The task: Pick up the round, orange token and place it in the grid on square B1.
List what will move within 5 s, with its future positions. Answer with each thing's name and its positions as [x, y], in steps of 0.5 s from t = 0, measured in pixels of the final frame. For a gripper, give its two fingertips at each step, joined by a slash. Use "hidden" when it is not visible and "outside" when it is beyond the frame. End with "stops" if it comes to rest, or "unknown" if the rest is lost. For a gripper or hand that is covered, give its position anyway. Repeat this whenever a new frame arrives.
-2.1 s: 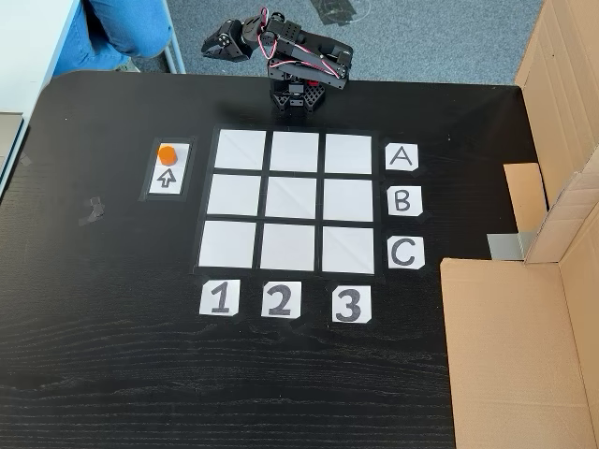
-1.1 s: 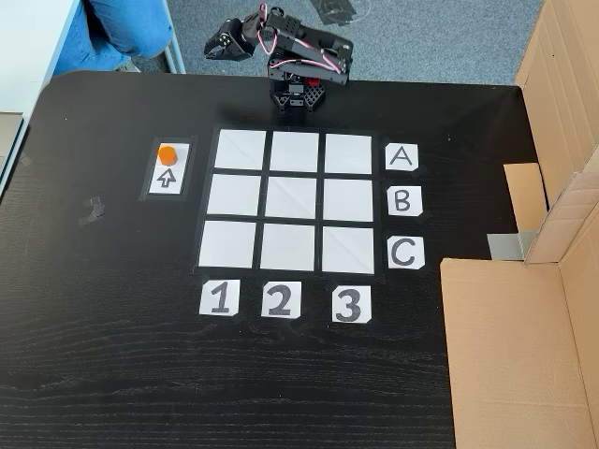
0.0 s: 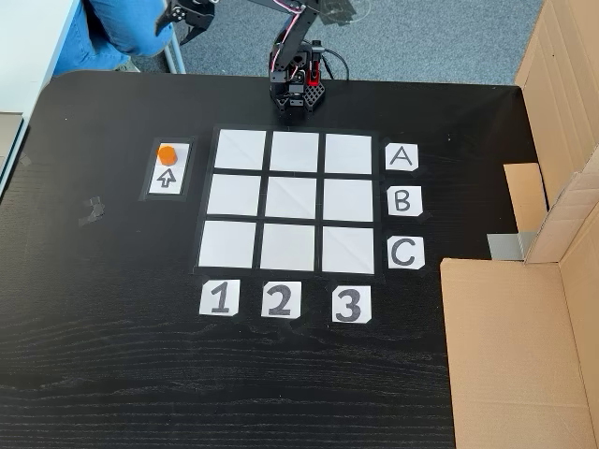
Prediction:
gripper: [178, 46]/[179, 35] [160, 55]/[156, 20] [159, 85]/[150, 49] [165, 116]/[150, 82] [167, 131]/[137, 94] [170, 136]/[126, 100] [181, 143]/[132, 113] [176, 143]/[127, 112] [174, 147]/[126, 117] [169, 156]/[162, 152] [176, 151]/[127, 127]

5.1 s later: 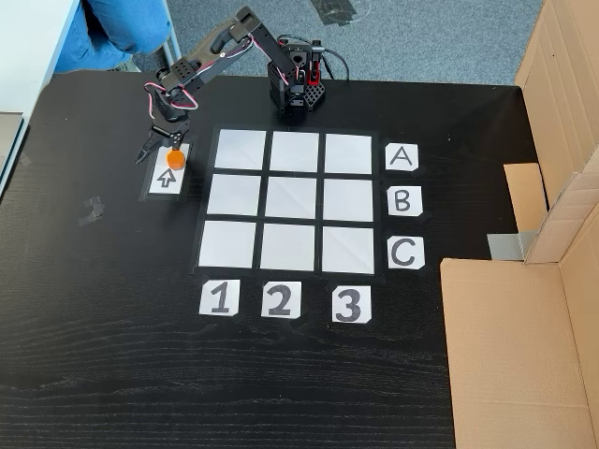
round orange token: [176, 160] [176, 160] [176, 160] [176, 160] [176, 160] [176, 160] [172, 152] [161, 134] [206, 137] [224, 153] [226, 167]
gripper: [181, 151]/[129, 127] [190, 149]/[136, 127] [191, 151]/[137, 129] [188, 150]/[136, 128] [183, 160]/[163, 151] [183, 160]/[173, 156] [179, 158]/[169, 153] [166, 136]/[156, 131] [213, 140]/[201, 136] [229, 154]/[217, 152] [231, 167]/[220, 165]

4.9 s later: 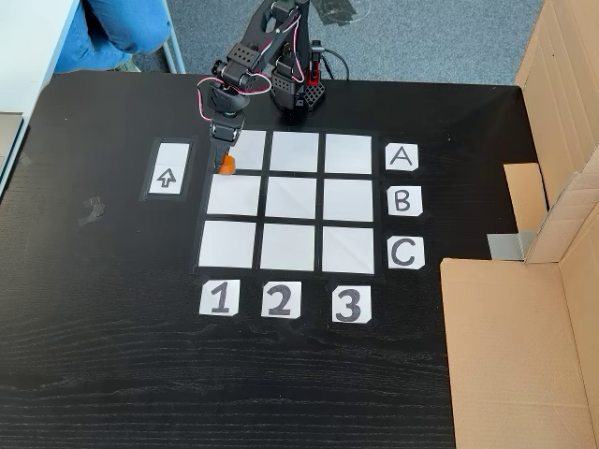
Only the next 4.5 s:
round orange token: [226, 165] [226, 175] [225, 182] stops
gripper: [230, 165]/[219, 162] [230, 175]/[220, 173] [230, 180]/[219, 178] [234, 176]/[194, 168] [204, 134]/[160, 102] [177, 27]/[180, 19] [195, 47]/[195, 47] stops

